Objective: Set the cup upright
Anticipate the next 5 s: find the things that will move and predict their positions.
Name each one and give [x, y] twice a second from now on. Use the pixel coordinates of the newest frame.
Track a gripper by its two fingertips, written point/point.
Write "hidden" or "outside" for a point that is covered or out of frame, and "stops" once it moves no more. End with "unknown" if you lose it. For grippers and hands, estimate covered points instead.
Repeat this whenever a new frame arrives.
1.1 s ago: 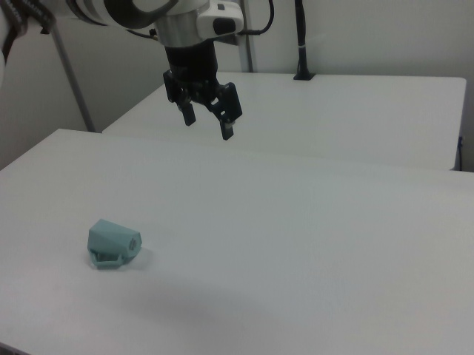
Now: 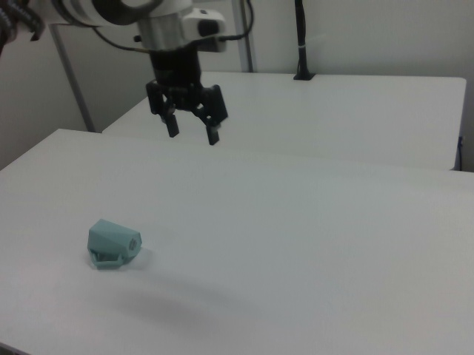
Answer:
teal hexagonal cup with handle: [114, 243] [114, 243] [114, 243] [114, 243] [114, 243] [114, 243] [114, 243] [114, 243] [114, 243] [112, 239] [105, 218]
gripper: [213, 141]/[177, 134] [150, 125]/[122, 133] [105, 152]/[86, 170] [85, 187]/[73, 209] [83, 192]/[76, 214] [88, 193]/[87, 214] [92, 208]/[91, 230] [99, 220]/[99, 242] [105, 228]/[104, 242] [110, 226]/[110, 229] [112, 221]/[112, 223]

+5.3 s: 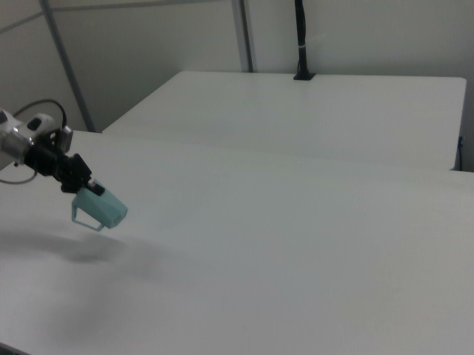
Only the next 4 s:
teal hexagonal cup with handle: [100, 206] [130, 187] [161, 193] [181, 210] [180, 223] stops
gripper: [101, 193]/[101, 194] [139, 171]/[138, 171] [188, 188]/[187, 188] [194, 215]/[193, 214] [194, 223]/[193, 222] [196, 227]/[189, 221] [199, 212]/[179, 195] [195, 156]/[170, 142] [214, 155]/[183, 144]

